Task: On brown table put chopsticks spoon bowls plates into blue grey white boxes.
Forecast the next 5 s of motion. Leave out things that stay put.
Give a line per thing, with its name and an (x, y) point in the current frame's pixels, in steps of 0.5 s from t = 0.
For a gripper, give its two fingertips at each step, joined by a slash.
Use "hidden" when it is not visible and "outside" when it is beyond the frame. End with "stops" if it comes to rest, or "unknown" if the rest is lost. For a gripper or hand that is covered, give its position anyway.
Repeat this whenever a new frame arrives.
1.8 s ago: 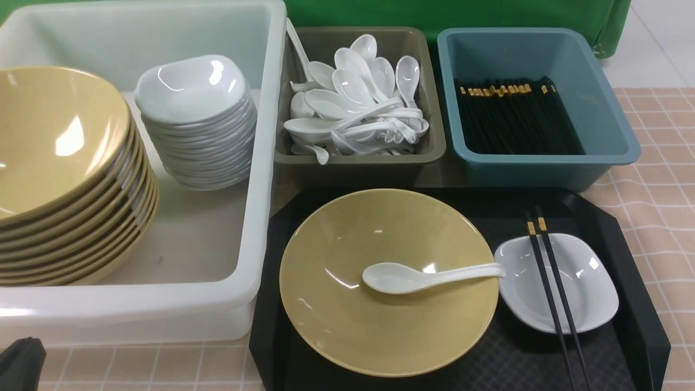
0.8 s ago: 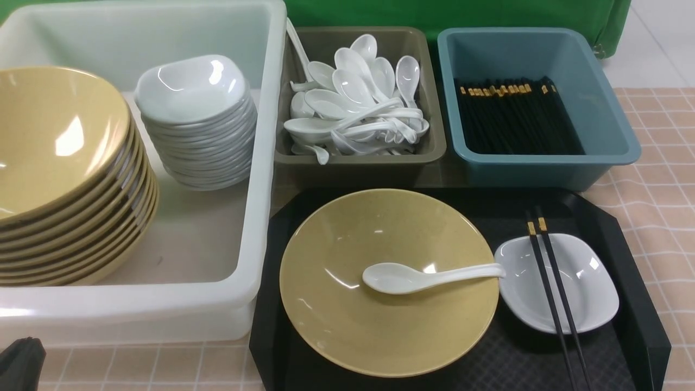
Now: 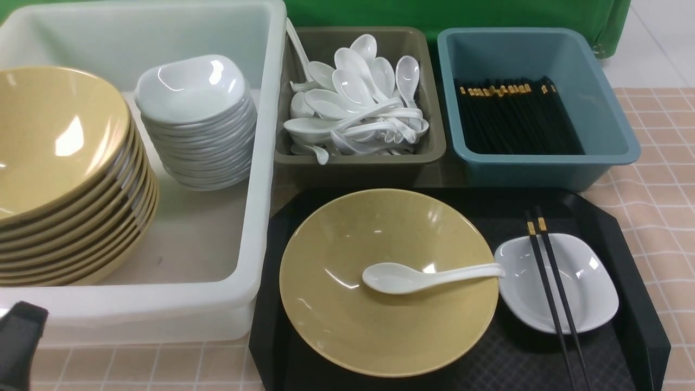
black chopstick with gold band: (552, 302) (552, 302) (552, 302) (552, 302) (553, 276) (554, 243) (556, 210) (541, 91) (531, 106) (529, 117) hidden
black chopstick with gold band: (564, 300) (564, 300) (564, 300) (564, 300) (563, 273) (562, 240) (561, 208) (545, 91) (537, 106) (536, 117) hidden
robot's left gripper: (40, 319)/(40, 319) (28, 295)/(28, 295) (33, 224)/(33, 224) (273, 219)/(273, 219) (312, 225)/(312, 225) (312, 224)/(312, 224) (325, 207)/(325, 207) (353, 50)/(353, 50) (314, 42)/(315, 42) (222, 210)/(223, 210) (233, 218)/(233, 218)
robot's right gripper: outside outside outside (618, 300)/(629, 294) (541, 270)/(587, 257) (539, 291)/(568, 284) (539, 241)/(551, 236) (519, 25)/(531, 23) (509, 66)/(542, 60) (440, 119)/(468, 92) (423, 308)/(416, 264)

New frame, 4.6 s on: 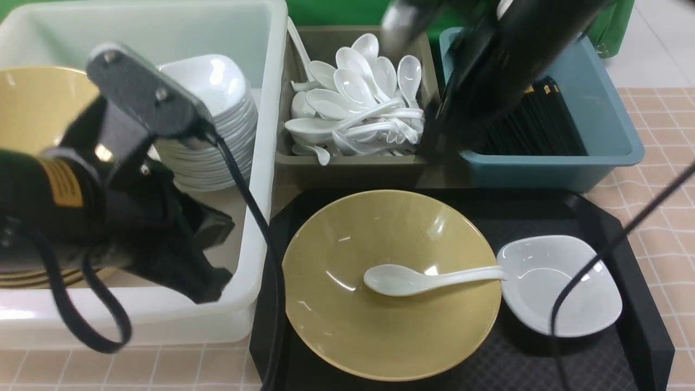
white soup spoon: (430, 278) (430, 278) (390, 165) (349, 53) (331, 57) (320, 84) hidden hidden hidden (320, 84) (320, 84)
large tan bowl: (389, 282) (389, 282) (388, 278) (387, 274) (387, 274) (387, 274) (387, 275) (330, 235) (186, 133) (76, 91) (35, 126)
robot's left gripper: (221, 226)/(221, 226) (233, 219)/(233, 219) (235, 214)/(235, 214) (153, 124)/(153, 124) (218, 146)/(219, 146) (326, 170)/(352, 187) (322, 189)/(356, 214) (344, 225)/(352, 231) (249, 66)/(250, 66) outside outside
robot's right gripper: (425, 160)/(450, 129) (429, 309)/(421, 266) (422, 298)/(420, 287) (365, 99)/(369, 89) (330, 52)/(363, 24) (424, 63)/(460, 25) (497, 95)/(511, 75) (497, 97)/(511, 77) (517, 72)/(530, 50) (491, 40)/(505, 18) (490, 40)/(505, 19)

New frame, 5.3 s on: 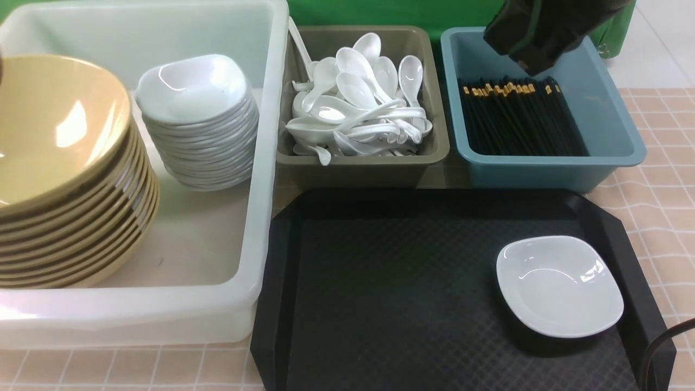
small white dish: (558, 285) (558, 285) (559, 285) (545, 272) (385, 142) (210, 35) (196, 76) (190, 85) stops
robot's left gripper: outside (341, 148)/(388, 169) (470, 245)/(512, 262) (522, 271)/(529, 274) (358, 32)/(358, 32) (153, 14)/(153, 14) (141, 57)/(170, 60) outside outside outside (7, 330)/(8, 330)
robot's right gripper: (494, 47)/(509, 25) (621, 135)/(641, 119) outside outside (636, 174)/(645, 165) (431, 181)/(432, 178) (452, 194)/(454, 190) (483, 201)/(485, 196) (586, 196)/(590, 190) (688, 184)/(692, 178) (670, 224)/(674, 217)

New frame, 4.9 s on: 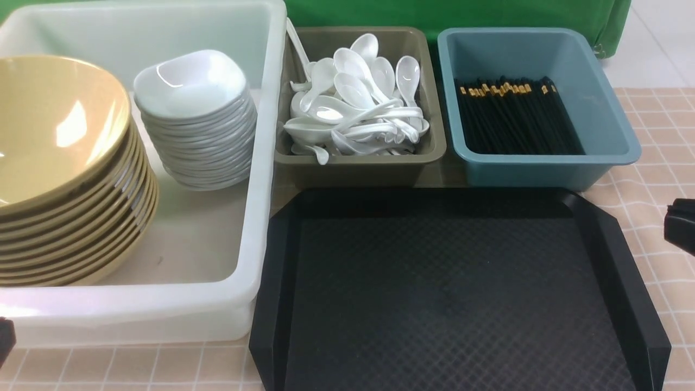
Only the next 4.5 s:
robot's left gripper: (7, 332)/(8, 332) (9, 332)/(9, 332) (9, 332)/(9, 332) (9, 332)/(9, 332) (9, 332)/(9, 332) (9, 315)/(10, 315) (35, 344)/(35, 344) (42, 352)/(42, 352) stops
robot's right gripper: (671, 221)/(675, 215) (679, 250)/(684, 242) outside outside stops

